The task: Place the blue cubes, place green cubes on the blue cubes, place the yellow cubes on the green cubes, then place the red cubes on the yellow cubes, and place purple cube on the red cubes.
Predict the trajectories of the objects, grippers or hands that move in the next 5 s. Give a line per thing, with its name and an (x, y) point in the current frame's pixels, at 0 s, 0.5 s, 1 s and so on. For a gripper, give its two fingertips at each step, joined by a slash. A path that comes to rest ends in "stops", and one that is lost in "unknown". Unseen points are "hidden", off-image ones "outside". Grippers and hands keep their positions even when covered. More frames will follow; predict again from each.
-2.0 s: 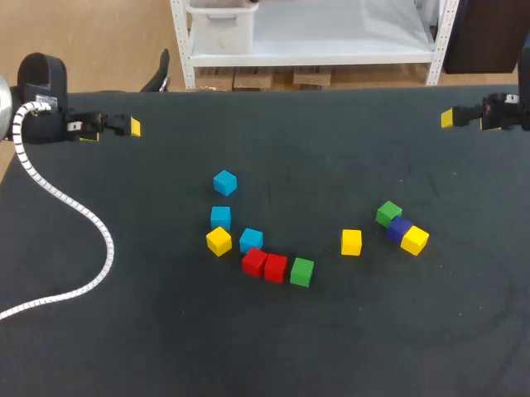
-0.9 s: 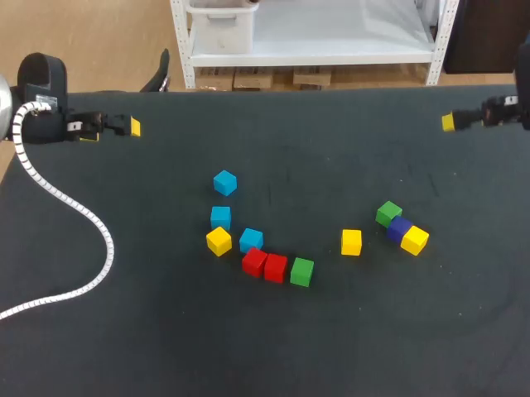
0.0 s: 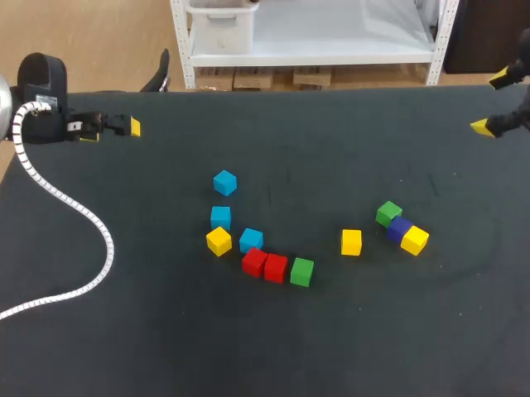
robot's left gripper: (97, 135)/(136, 130) (97, 135)/(136, 130) (97, 135)/(136, 130) (97, 135)/(136, 130) (97, 135)/(136, 130) (104, 148)/(141, 154) (133, 160)/(160, 189) (144, 152)/(154, 193) (158, 160)/(156, 207) (181, 179)/(175, 224) (201, 186)/(193, 229)
robot's right gripper: (477, 127)/(493, 86) (485, 126)/(480, 79) (498, 126)/(484, 85) (502, 118)/(485, 84) (493, 134)/(481, 97) stops

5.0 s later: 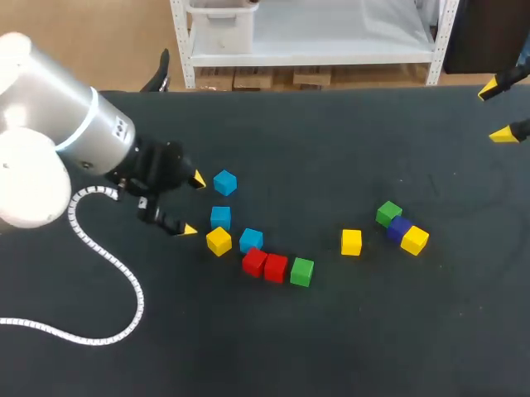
blue cube: (220, 218) (220, 218) (220, 218) (220, 218) (237, 212) (259, 205) (282, 199) (291, 198) stops
robot's left gripper: (201, 186)/(193, 229) (213, 187)/(204, 229) (221, 191)/(214, 233) (219, 201)/(215, 229) (222, 203)/(220, 217) (247, 192)/(246, 207) (277, 190)/(278, 204) (287, 191)/(289, 204) stops

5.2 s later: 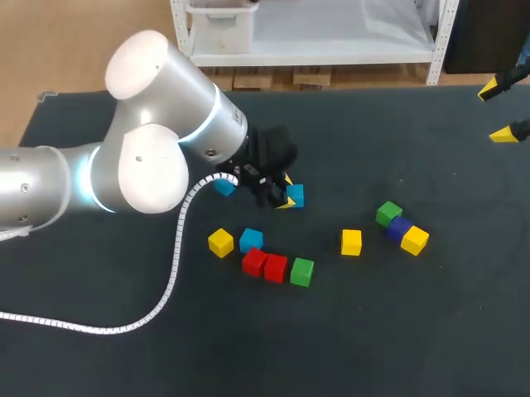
blue cube: (225, 183) (225, 183) (225, 183) (225, 183) (225, 183) (225, 183) (225, 183) (226, 182) (232, 180) (247, 184) (258, 193)
robot's left gripper: (289, 189)/(290, 202) (289, 188)/(290, 203) (284, 171)/(288, 207) (251, 161)/(242, 204) (234, 154)/(206, 192) (242, 155)/(213, 188) (239, 165)/(210, 193) (231, 174)/(216, 188) (230, 169)/(223, 180) (242, 180)/(242, 192) (254, 189)/(255, 202)

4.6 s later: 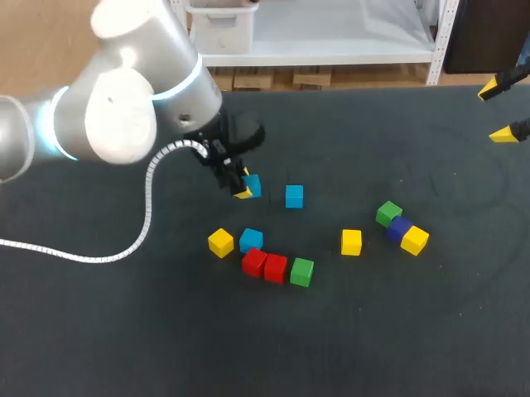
blue cube: (251, 186) (260, 195) (264, 197) (266, 197) stops
robot's left gripper: (246, 182)/(247, 194) (255, 190)/(255, 202) (259, 190)/(259, 203) (263, 192)/(262, 204) (262, 190)/(262, 203) (263, 191)/(263, 203) (264, 191)/(263, 203) (265, 190)/(264, 203) (264, 190)/(263, 203) (264, 190)/(263, 205) (261, 175)/(260, 205)

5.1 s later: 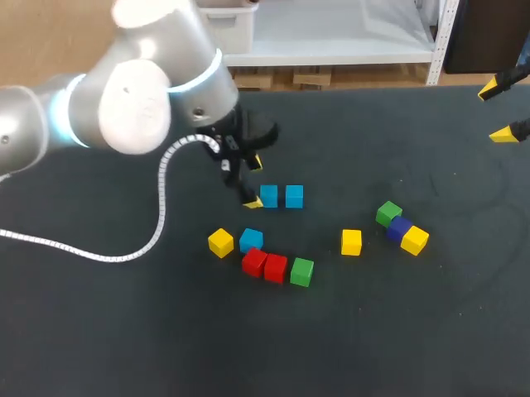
blue cube: (251, 241) (251, 241) (251, 241) (251, 241) (251, 241) (251, 241) (251, 241) (253, 240) (256, 238) (261, 226) (289, 235)
robot's left gripper: (256, 169)/(256, 203) (211, 161)/(208, 198) (209, 174)/(198, 212) (232, 187)/(217, 230) (251, 203)/(235, 243) (257, 214)/(239, 253) (252, 209)/(235, 247) (257, 215)/(242, 246) (253, 226)/(247, 239) (255, 214)/(249, 228) (281, 215)/(274, 230)

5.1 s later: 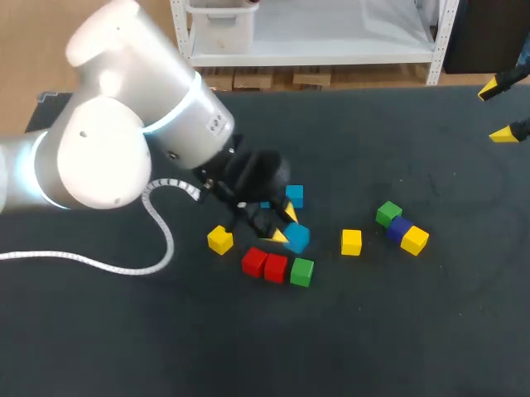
blue cube: (296, 237) (314, 252) (333, 267) (351, 281) stops
robot's left gripper: (291, 222)/(284, 236) (324, 248)/(316, 263) (346, 257)/(338, 272) (349, 266)/(341, 280) (350, 245)/(332, 279) (300, 208)/(283, 255) (209, 181)/(201, 227) (176, 173)/(170, 218) (163, 175)/(152, 218) stops
robot's right gripper: (492, 137)/(482, 98) (492, 137)/(482, 98) (492, 137)/(482, 98) (492, 137)/(482, 98) (492, 137)/(482, 98) (492, 137)/(482, 98) (492, 137)/(482, 98) (492, 137)/(482, 98) (492, 137)/(482, 98) (492, 137)/(482, 98) (510, 111)/(486, 64)

